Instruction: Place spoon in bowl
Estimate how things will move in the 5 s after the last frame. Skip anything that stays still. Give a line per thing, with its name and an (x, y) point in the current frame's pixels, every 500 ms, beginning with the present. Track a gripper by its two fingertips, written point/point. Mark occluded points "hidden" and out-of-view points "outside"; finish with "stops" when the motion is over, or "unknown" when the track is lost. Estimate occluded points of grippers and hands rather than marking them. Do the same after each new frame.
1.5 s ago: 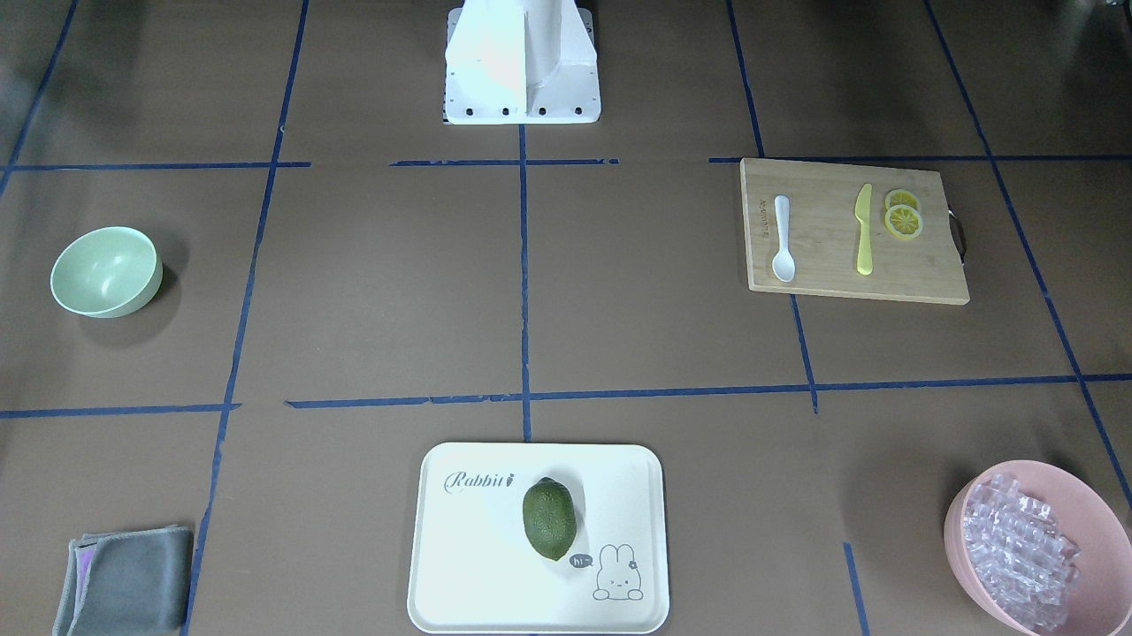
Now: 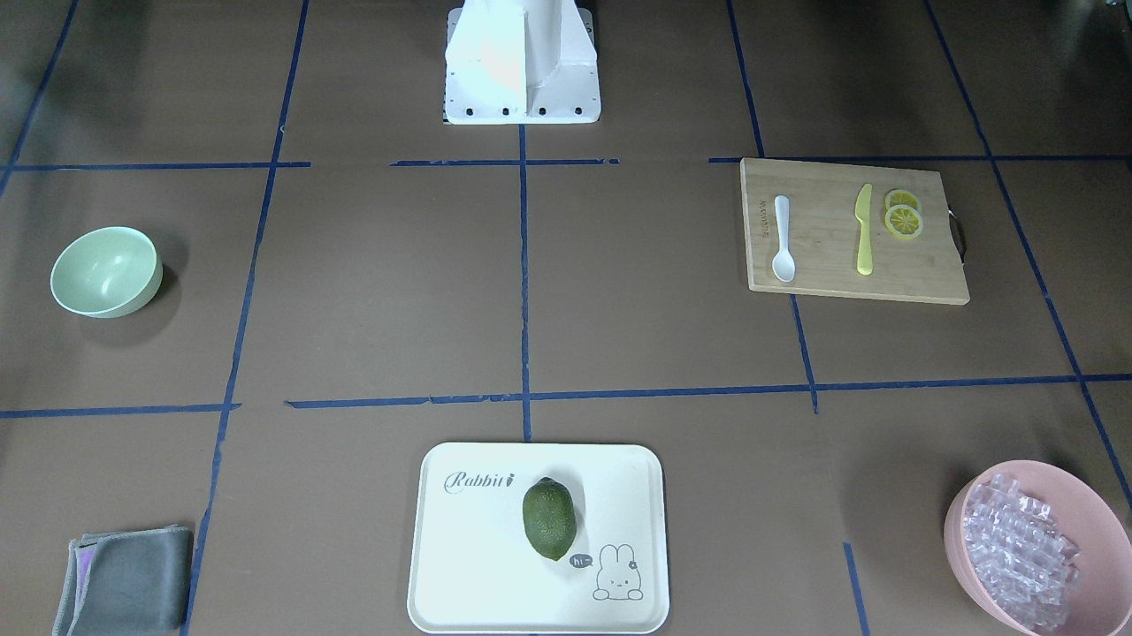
mint green bowl: (106, 272) (106, 272) (106, 272) (112, 274) (154, 278) (320, 255) (451, 247) (496, 258) (530, 267) stops
robot's left gripper: outside/(1127, 169) outside/(1127, 168) outside/(1127, 168) outside/(1127, 167) outside/(1126, 165) outside/(1114, 160) outside/(1113, 160) outside/(1111, 160) outside/(1110, 160) stops
robot's right gripper: outside outside (77, 258)/(20, 267) (89, 271)/(50, 276) (111, 287)/(108, 287) (288, 260)/(285, 261) (445, 252)/(443, 252) (489, 266)/(486, 266) (488, 266)/(485, 266) (486, 267)/(473, 267) (473, 255)/(422, 252)

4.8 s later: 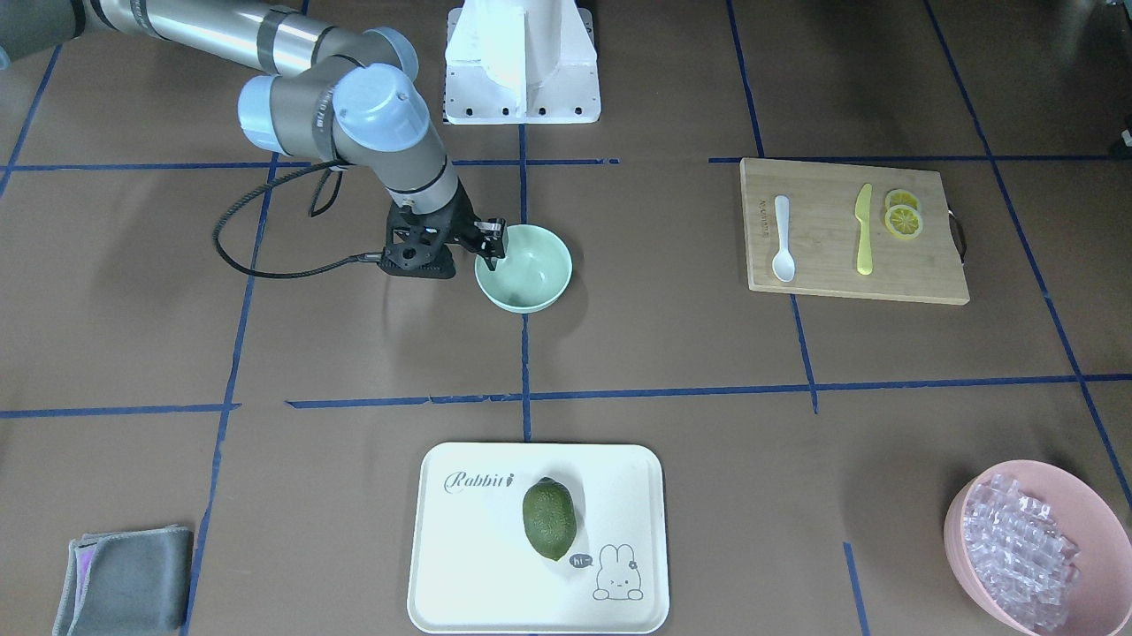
white plastic spoon: (782, 240) (782, 240) (782, 240) (782, 240) (782, 240) (782, 240) (782, 240) (782, 239) (782, 239) (721, 226) (658, 223)
robot's left gripper: outside/(1109, 158) (1112, 174)/(1059, 159) (1018, 197)/(964, 177) (909, 233)/(851, 212) (833, 245)/(777, 227) (820, 256)/(765, 242) (806, 257)/(764, 246) (789, 254)/(777, 251) (785, 251)/(776, 249) (758, 238)/(749, 235) (636, 220)/(626, 217)
robot's right gripper: (490, 263)/(449, 260) (386, 243)/(325, 240) (217, 240)/(154, 244) (114, 236)/(47, 241) outside outside stops

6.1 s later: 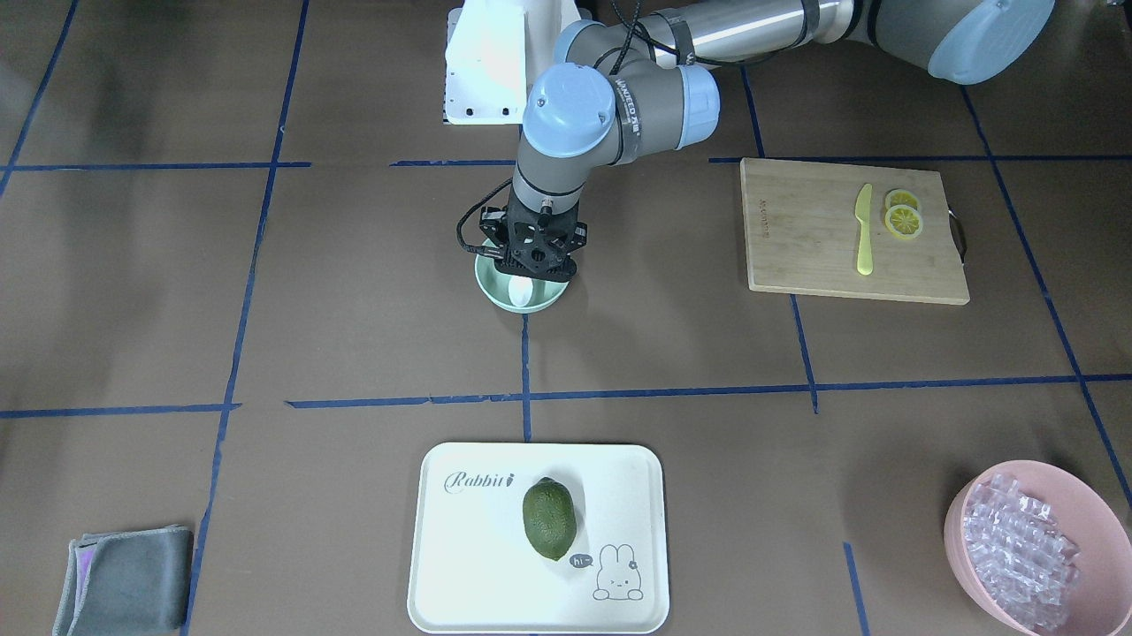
robot's left gripper: (525, 265)/(512, 263) (547, 263)/(498, 254) (660, 252)/(602, 240) (886, 256)/(822, 238) outside/(1062, 220) outside outside outside outside outside outside

